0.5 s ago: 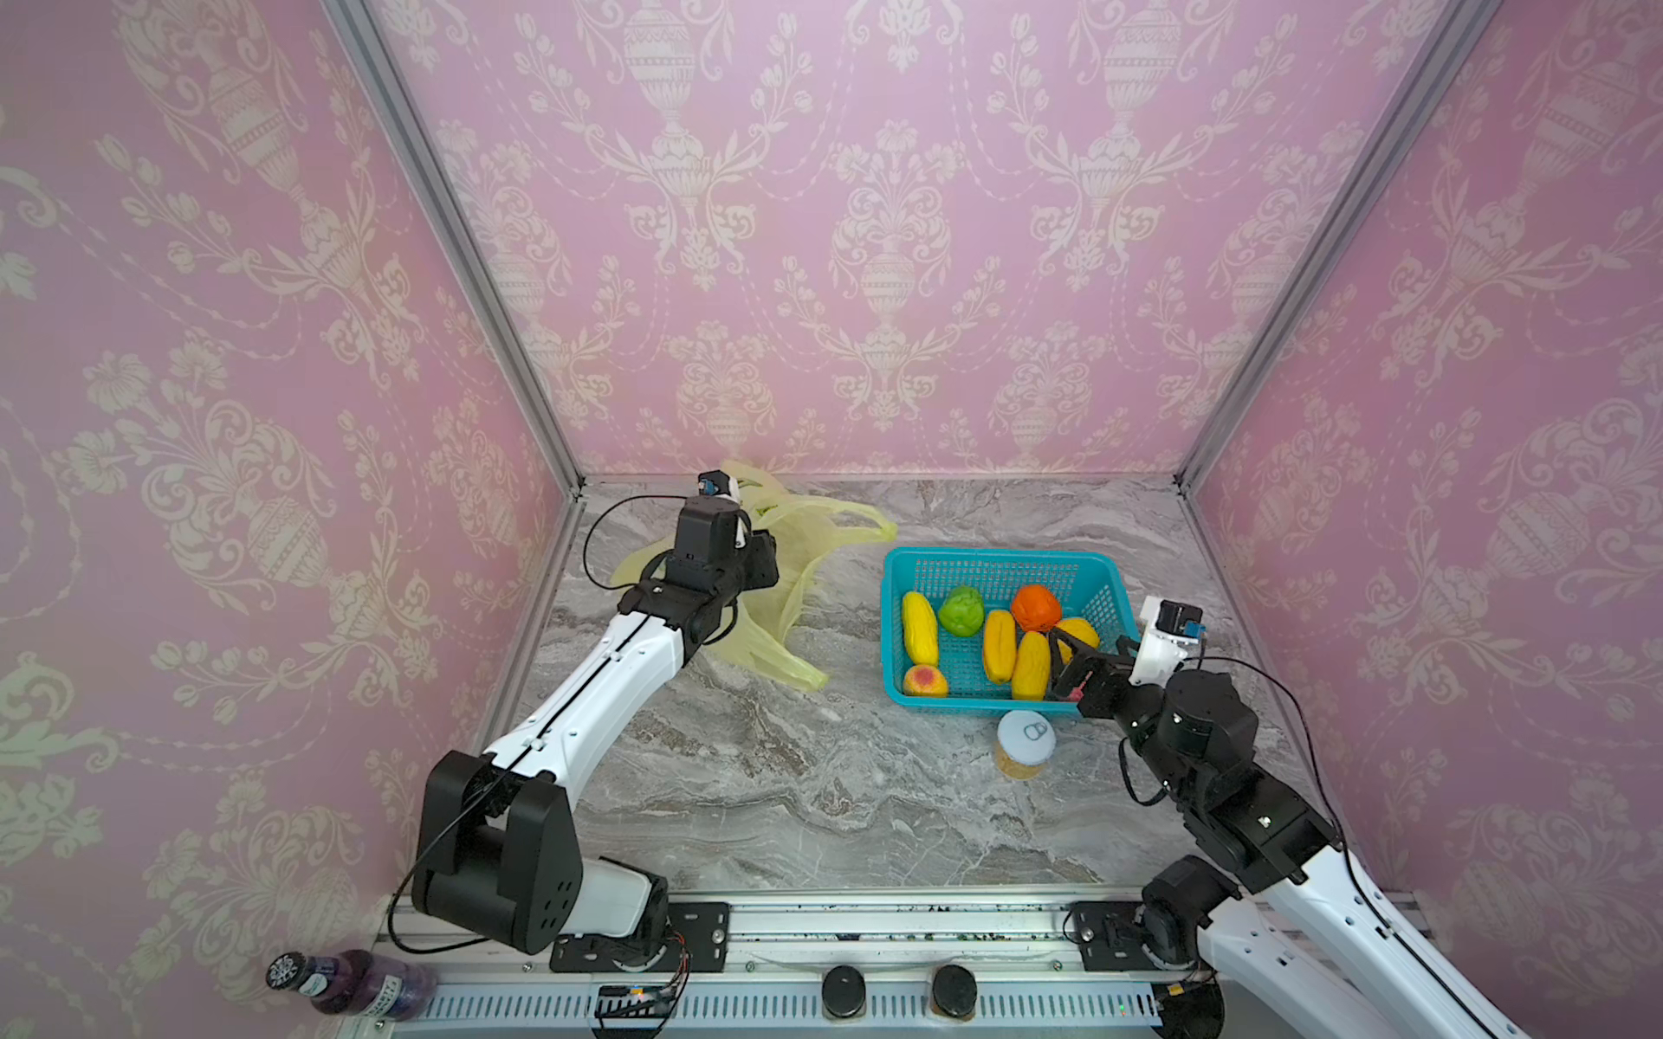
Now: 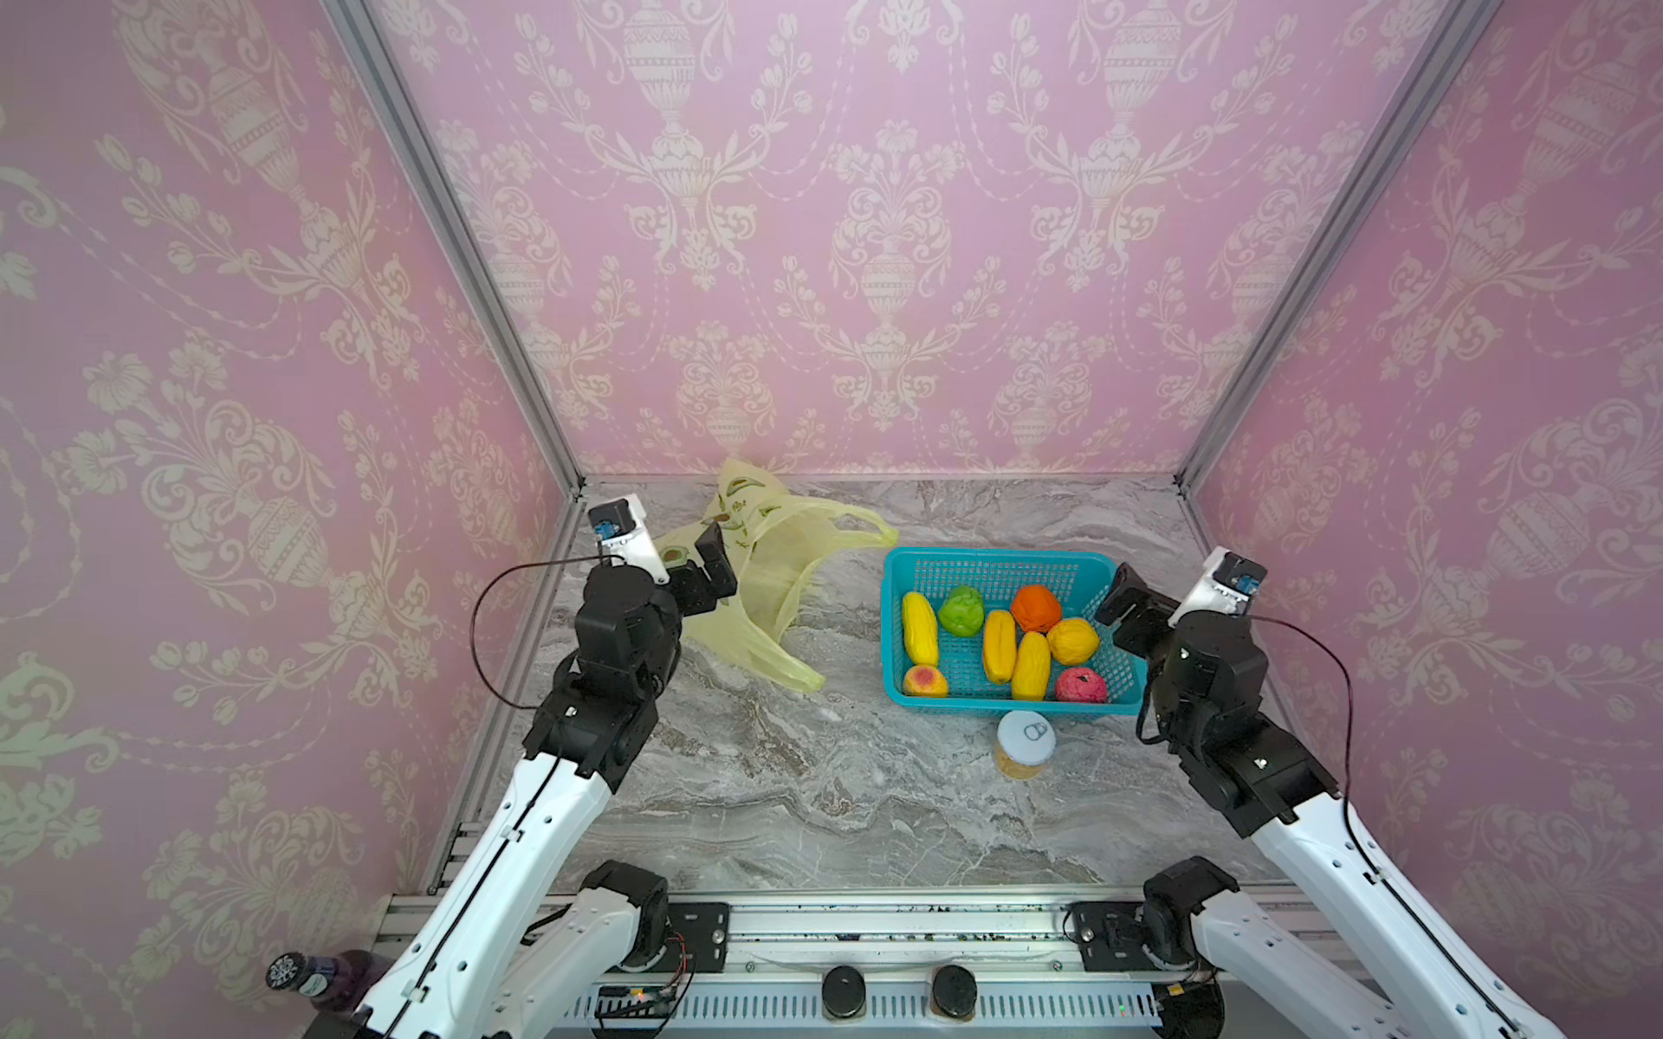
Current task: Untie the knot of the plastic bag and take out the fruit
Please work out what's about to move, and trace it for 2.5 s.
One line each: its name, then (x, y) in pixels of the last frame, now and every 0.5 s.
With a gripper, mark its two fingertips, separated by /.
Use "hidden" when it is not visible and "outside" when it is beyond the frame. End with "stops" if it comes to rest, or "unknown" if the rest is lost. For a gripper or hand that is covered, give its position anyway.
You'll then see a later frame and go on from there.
teal plastic basket: (1013, 629) (1013, 629) (993, 618) (959, 613) (943, 612) (930, 610)
long yellow fruit: (920, 629) (920, 629) (904, 618) (878, 608) (865, 602) (855, 597)
green fruit: (961, 610) (961, 610) (943, 600) (920, 595) (907, 590) (897, 587)
orange: (1037, 608) (1037, 608) (1021, 597) (998, 595) (986, 595) (977, 595)
peach: (925, 683) (925, 683) (907, 670) (876, 660) (860, 654) (847, 649)
oblong yellow fruit: (998, 644) (998, 644) (982, 634) (954, 626) (939, 625) (928, 623)
oblong yellow fruit: (1032, 665) (1032, 665) (1013, 655) (985, 649) (967, 648) (954, 647)
round yellow fruit: (1073, 642) (1073, 642) (1052, 631) (1026, 629) (1012, 630) (1000, 631)
pinkish red fruit: (1081, 686) (1081, 686) (1060, 673) (1026, 668) (1009, 669) (995, 670)
robot's left gripper: (641, 544)/(715, 527) (549, 695)/(614, 659) (597, 647)/(662, 629) (617, 625)/(681, 612) stops
robot's right gripper: (1124, 566)/(1196, 598) (1222, 669)/(1285, 725) (1147, 642)/(1209, 677) (1109, 614)/(1170, 636) (1075, 618)/(1137, 627) (1062, 613)/(1124, 615)

